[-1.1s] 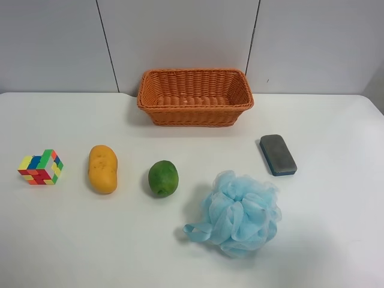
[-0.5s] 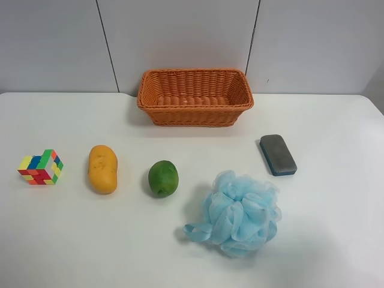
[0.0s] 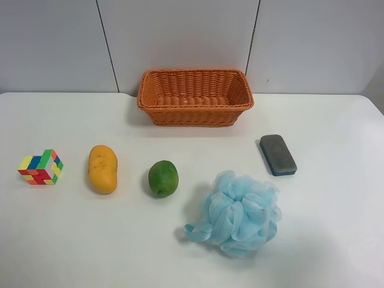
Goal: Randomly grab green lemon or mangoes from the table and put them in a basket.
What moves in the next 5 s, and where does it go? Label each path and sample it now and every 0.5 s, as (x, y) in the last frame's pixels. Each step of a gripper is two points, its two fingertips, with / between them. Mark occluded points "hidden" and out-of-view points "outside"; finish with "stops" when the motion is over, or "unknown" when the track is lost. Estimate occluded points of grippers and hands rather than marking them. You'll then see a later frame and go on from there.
green lemon: (163, 178) (163, 178) (163, 178) (163, 178) (163, 178) (163, 179) (163, 180) (163, 181) (163, 181) (165, 170) (185, 108)
black robot gripper: outside outside (75, 75)/(76, 54) (164, 144)/(159, 109) (170, 186)/(173, 158) (172, 194)/(176, 168) (174, 199)/(178, 176) (175, 197)/(179, 176) (174, 196)/(178, 176) (175, 184)/(178, 164) (196, 125)/(196, 105)

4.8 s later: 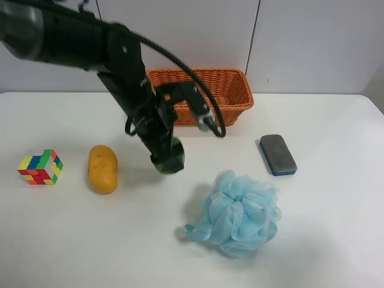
green lemon: (169, 155) (210, 37) (213, 59) (209, 74) (204, 83) (198, 93) (200, 92) stops
black robot gripper: (178, 169)/(180, 149) (222, 58)/(219, 40) (221, 86)/(223, 70) (216, 102)/(219, 86) (213, 87)/(215, 71) (212, 68)/(210, 52) outside outside outside outside outside

